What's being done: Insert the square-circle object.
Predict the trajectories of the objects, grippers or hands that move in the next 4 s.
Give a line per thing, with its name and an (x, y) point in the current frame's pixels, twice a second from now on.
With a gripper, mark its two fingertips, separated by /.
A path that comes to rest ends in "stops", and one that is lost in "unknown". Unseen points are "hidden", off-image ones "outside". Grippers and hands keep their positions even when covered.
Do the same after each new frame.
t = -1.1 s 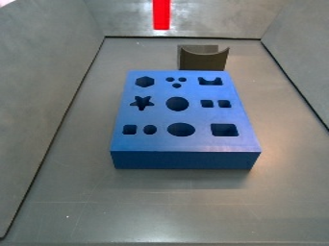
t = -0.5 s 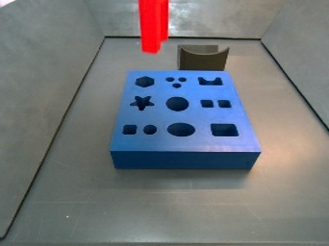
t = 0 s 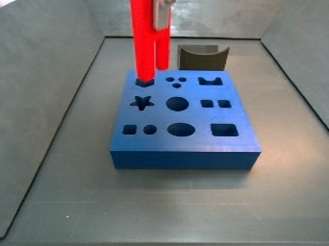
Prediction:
red square-circle peg: (151, 36) (148, 57) (145, 79) (142, 100) (135, 106) (139, 105) (137, 109) (134, 121) (132, 130)
gripper: (163, 25)/(141, 18) (157, 57)/(145, 46) (149, 86)/(147, 73) (139, 100)/(142, 85) (126, 108)/(130, 92) (135, 104)/(139, 89) (131, 106)/(136, 90) (127, 120)/(131, 105) (129, 134)/(133, 118)

